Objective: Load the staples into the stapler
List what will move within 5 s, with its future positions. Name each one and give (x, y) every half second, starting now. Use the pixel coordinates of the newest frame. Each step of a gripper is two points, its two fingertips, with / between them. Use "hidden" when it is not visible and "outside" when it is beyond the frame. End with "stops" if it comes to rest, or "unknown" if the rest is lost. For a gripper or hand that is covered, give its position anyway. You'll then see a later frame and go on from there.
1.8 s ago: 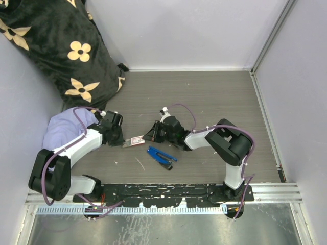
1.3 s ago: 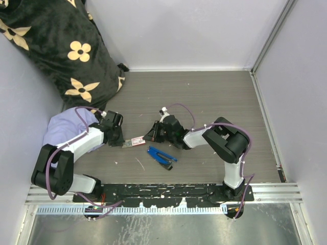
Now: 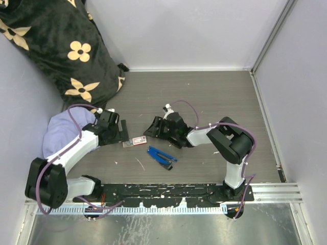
blue stapler: (161, 158) (161, 158) (161, 158) (162, 157) (163, 155) (164, 153) (166, 151) (164, 153) (163, 154) (162, 157) (161, 160)
robot's left gripper: (110, 143)/(127, 139) (112, 124)/(129, 122) (108, 122)/(125, 122) (103, 121)/(121, 121) (104, 122)/(122, 121) (105, 122)/(122, 121) (115, 123)/(131, 126) (149, 145)/(154, 166) (165, 163)/(161, 185) (170, 158)/(168, 175) (171, 162)/(169, 174)
robot's right gripper: (145, 133)/(152, 134) (165, 117)/(173, 117) (162, 158)/(169, 152) (164, 157)/(170, 151) (166, 156)/(169, 153) (166, 154)/(167, 154) (170, 151)/(170, 150) (168, 153)/(168, 153) (168, 155)/(168, 155) (166, 159)/(167, 159) (165, 162)/(166, 162)

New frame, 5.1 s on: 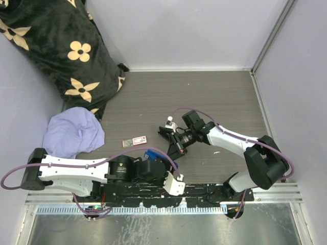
blue stapler: (161, 160) (161, 162) (162, 167) (159, 164) (157, 162) (157, 163) (157, 164) (157, 164) (159, 163) stops
robot's left gripper: (171, 163)/(168, 175) (170, 167)/(169, 172) (167, 167)/(166, 172) (161, 155)/(162, 161) (162, 157)/(163, 162) (162, 157)/(163, 162) (162, 158)/(163, 163) (160, 158)/(162, 163) (155, 156)/(157, 161) (148, 156)/(150, 161) (147, 156)/(150, 161)
robot's right gripper: (165, 162)/(166, 162) (165, 163)/(165, 163) (163, 150)/(170, 150) (176, 145)/(183, 148) (172, 164)/(176, 166) (170, 161)/(172, 162) (168, 161)/(169, 161) (168, 160)/(168, 160) (171, 159)/(172, 159) (174, 159)/(174, 159) (174, 161)/(175, 161)

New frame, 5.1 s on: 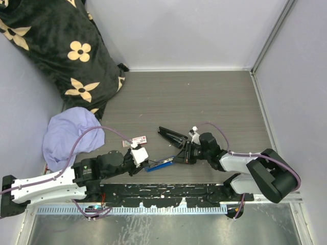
blue stapler: (160, 164) (156, 161) (151, 158) (152, 160) (153, 161) (153, 161) (155, 162) (157, 162) (158, 165) (159, 166) (161, 167)
robot's left gripper: (146, 156)/(148, 161) (138, 153)/(141, 157) (139, 152)/(142, 157) (142, 155)/(145, 159) (142, 155)/(145, 159) (142, 155)/(145, 159) (143, 155)/(145, 159) (142, 155)/(145, 159) (141, 160)/(144, 164) (143, 163)/(146, 167) (149, 166)/(152, 171)
robot's right gripper: (174, 161)/(175, 161) (176, 161)/(179, 162) (180, 160)/(184, 161) (161, 152)/(164, 152) (157, 155)/(161, 154) (158, 154)/(161, 153) (161, 153)/(165, 152) (169, 154)/(173, 153) (169, 153)/(173, 153) stops

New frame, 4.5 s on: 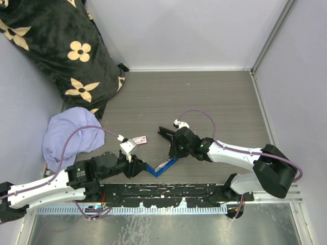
blue stapler: (159, 166) (161, 167) (163, 168) (164, 165) (166, 163) (166, 164) (168, 163) (171, 161) (174, 159) stops
robot's left gripper: (143, 163)/(146, 167) (149, 166)/(152, 170) (151, 168)/(155, 175) (148, 165)/(156, 185) (147, 151)/(161, 163) (158, 150)/(171, 159) (166, 151)/(172, 156) (169, 151)/(171, 154) (175, 147)/(176, 150) (167, 147)/(169, 150) (157, 149)/(159, 153)
robot's right gripper: (170, 153)/(174, 153) (171, 155)/(175, 154) (172, 155)/(176, 154) (171, 154)/(175, 154) (171, 154)/(175, 154) (171, 154)/(175, 154) (171, 154)/(175, 154) (175, 154)/(179, 153) (184, 152)/(189, 152) stops

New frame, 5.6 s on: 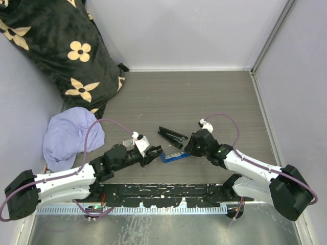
blue stapler: (173, 156) (181, 153) (181, 154) (180, 154) (181, 155) (181, 156) (181, 156) (184, 155) stops
robot's left gripper: (157, 149)/(159, 152) (170, 143)/(172, 147) (161, 146)/(164, 149) (161, 150)/(163, 153) (165, 153)/(168, 156) (160, 163)/(160, 163) (152, 157)/(162, 170) (141, 138)/(156, 150) (132, 114)/(147, 118) (126, 114)/(140, 121) (125, 117)/(139, 126)
robot's right gripper: (186, 149)/(190, 149) (193, 147)/(197, 148) (193, 146)/(197, 147) (193, 144)/(197, 145) (190, 145)/(195, 146) (183, 151)/(186, 152) (183, 153)/(187, 154) (179, 140)/(186, 139) (178, 134)/(186, 131) (177, 136)/(184, 132) (178, 134)/(181, 132)

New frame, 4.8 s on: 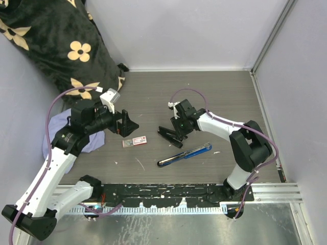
black stapler: (172, 137) (171, 130) (169, 134) (167, 138) (163, 145) (161, 151) (159, 153) (159, 155) hidden hidden hidden
robot's left gripper: (125, 116)/(139, 125) (124, 117)/(138, 127) (123, 119)/(137, 129) (149, 137)/(154, 157) (160, 148)/(159, 164) (163, 152)/(162, 164) (164, 154)/(163, 160) (162, 154)/(161, 159) (160, 146)/(161, 151) stops
robot's right gripper: (178, 135)/(182, 133) (177, 132)/(179, 131) (177, 131)/(178, 130) (173, 139)/(174, 139) (166, 149)/(167, 149) (163, 153)/(164, 153) (163, 152)/(164, 152) (168, 136)/(176, 135) (175, 148)/(181, 148) (170, 147)/(174, 148) (168, 149)/(170, 149)

